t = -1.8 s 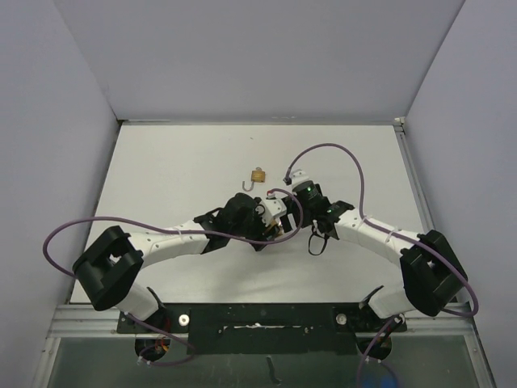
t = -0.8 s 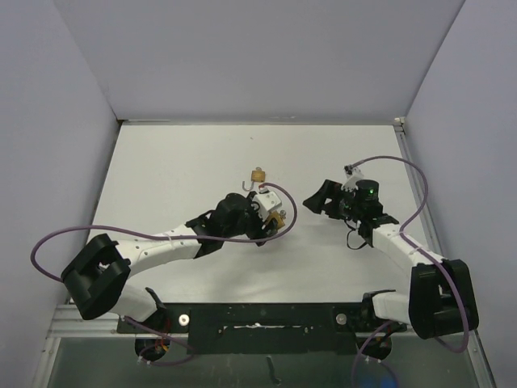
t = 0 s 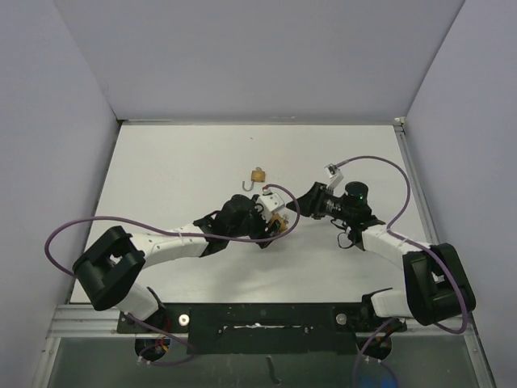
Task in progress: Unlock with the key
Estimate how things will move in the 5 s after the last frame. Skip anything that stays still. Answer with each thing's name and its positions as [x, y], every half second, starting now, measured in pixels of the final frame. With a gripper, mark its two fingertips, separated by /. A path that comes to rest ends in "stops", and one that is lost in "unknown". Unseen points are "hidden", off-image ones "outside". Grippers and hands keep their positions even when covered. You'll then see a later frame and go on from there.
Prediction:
robot's left gripper: [268, 219]/[279, 234] [268, 219]/[279, 234] [268, 218]/[279, 233] [267, 218]/[278, 233] [267, 217]/[279, 232] [268, 213]/[280, 228] [268, 213]/[280, 227] [267, 212]/[279, 226] [267, 211]/[280, 225] [271, 211]/[285, 224] [275, 218]/[289, 231]

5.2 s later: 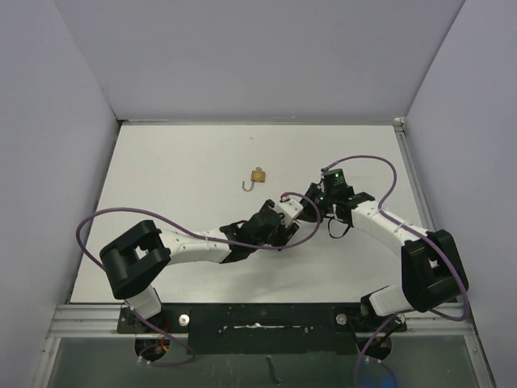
large brass padlock: hidden hidden [272, 206] [275, 196] [276, 197] [280, 194] [282, 192] [285, 193] [285, 194] [282, 197] [279, 203]
small silver key: hidden hidden [280, 189] [280, 179] hidden hidden [286, 174] [287, 175] [286, 176] [282, 178] hidden
robot's left gripper: [275, 219]/[289, 232] [273, 217]/[288, 229] [262, 197]/[279, 205] [265, 191]/[282, 197] [265, 192]/[283, 197] [268, 189]/[286, 191] [270, 189]/[287, 191] [274, 190]/[291, 191] [273, 190]/[290, 191] [266, 193]/[283, 194] [261, 201]/[278, 202]
robot's right gripper: [290, 214]/[291, 215] [301, 189]/[311, 198] [307, 198]/[323, 207] [290, 208]/[307, 206] [287, 218]/[304, 217] [283, 211]/[297, 212] [279, 203]/[290, 205] [277, 200]/[288, 202] [281, 200]/[295, 203] [290, 201]/[310, 204] [293, 204]/[315, 207]

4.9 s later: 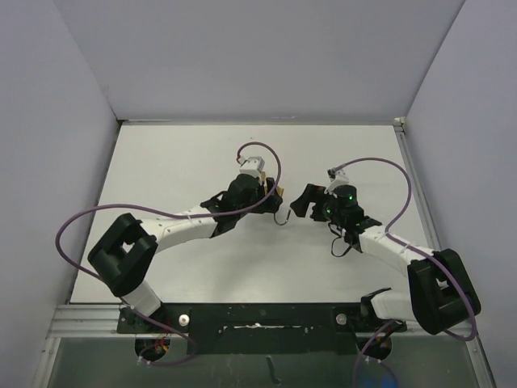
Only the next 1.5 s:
large brass padlock: [279, 202] [275, 211] [271, 214] [270, 215]
robot's left gripper: [263, 198]/[280, 199] [259, 206]/[276, 207] [253, 212]/[270, 213] [249, 208]/[274, 211]
robot's right gripper: [292, 204]/[313, 206] [297, 199]/[319, 201] [302, 197]/[324, 199] [305, 197]/[330, 200]

